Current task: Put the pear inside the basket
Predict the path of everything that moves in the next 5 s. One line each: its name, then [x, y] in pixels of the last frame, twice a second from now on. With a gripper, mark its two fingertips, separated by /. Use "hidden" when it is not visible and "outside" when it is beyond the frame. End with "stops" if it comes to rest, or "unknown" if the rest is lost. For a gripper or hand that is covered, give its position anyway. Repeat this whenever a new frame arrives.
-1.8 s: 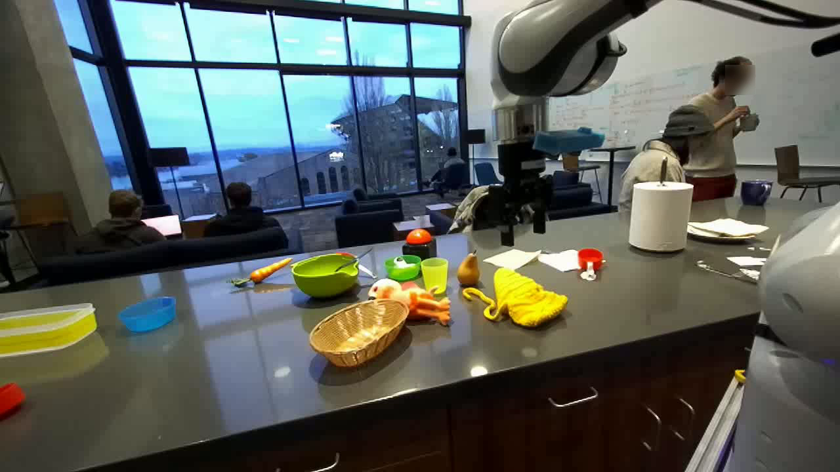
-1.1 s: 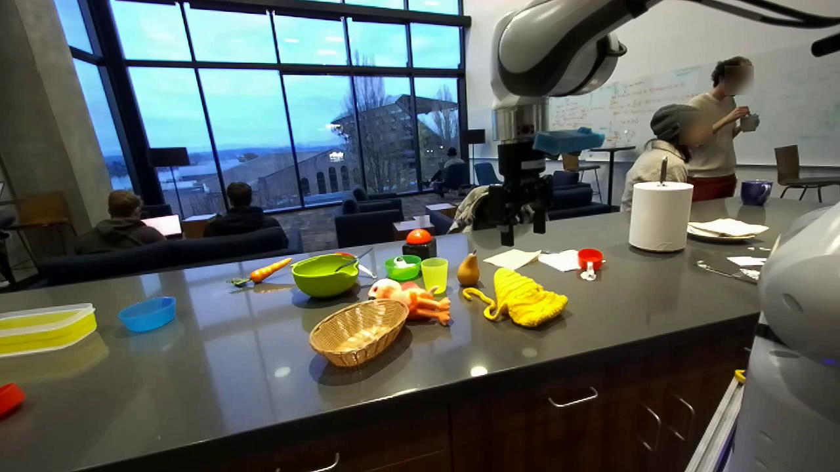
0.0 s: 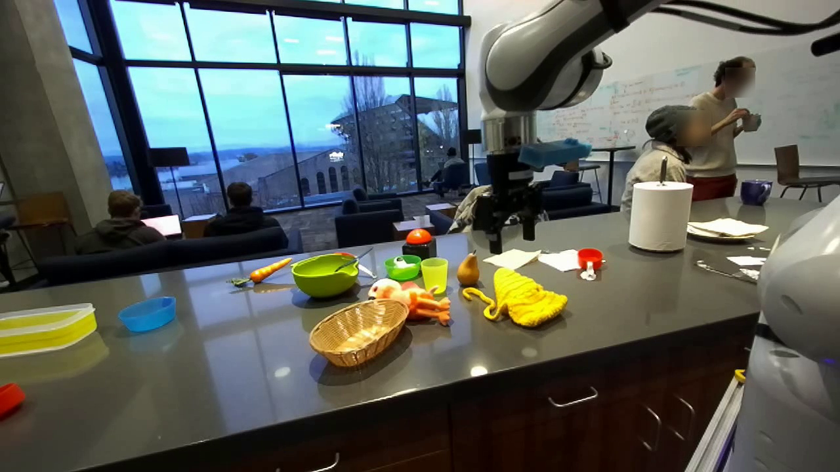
gripper: [526, 241]/[496, 254] [502, 243]/[468, 252] [502, 242]/[468, 250] [502, 242]/[468, 250] [501, 244]/[466, 252] [479, 247]/[446, 254] [481, 245]/[449, 253] [478, 242]/[447, 248] [480, 240]/[449, 246] [480, 244]/[449, 249] [487, 244]/[457, 250]

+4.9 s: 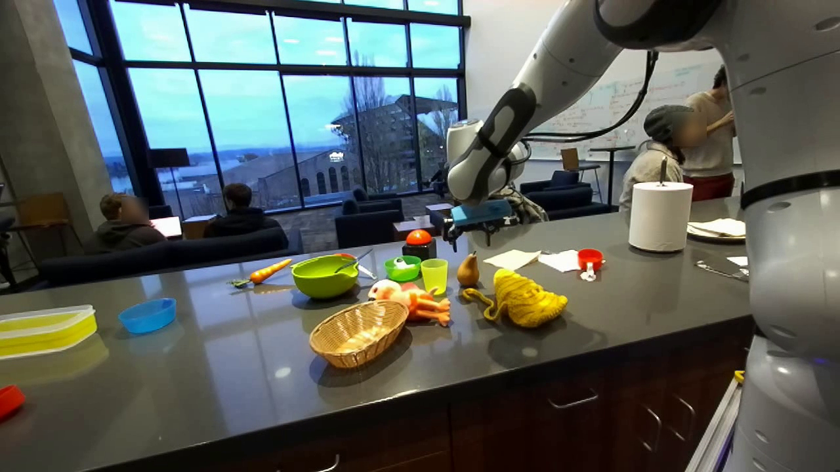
brown pear: [469, 271] [469, 271] [469, 271] [469, 271] [468, 271] [467, 271] [460, 268] [447, 258] [437, 249] [427, 244] [414, 245]
gripper: [486, 244]/[456, 250] [487, 248]/[457, 254] [488, 250]/[458, 256] [484, 251]/[455, 256] [477, 259]/[461, 262] [472, 260]/[463, 261] [467, 259]/[458, 260] [452, 247]/[443, 249] [443, 236]/[434, 238] [438, 233]/[429, 235] [420, 225]/[411, 228]

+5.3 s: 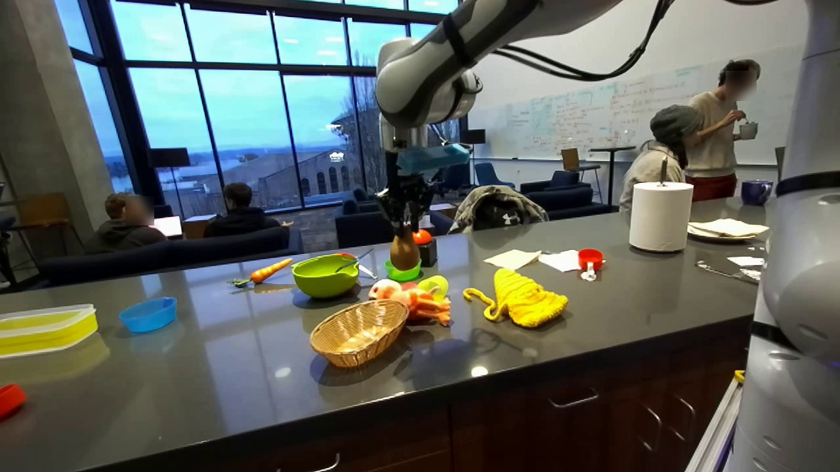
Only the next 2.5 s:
brown pear: [404, 250] [392, 273] [378, 302] [369, 317] [369, 302] [369, 287]
gripper: [413, 232]/[403, 235] [401, 250]/[392, 254] [386, 282]/[377, 287] [370, 295]/[361, 301] [360, 267]/[351, 273] [375, 265]/[367, 270]

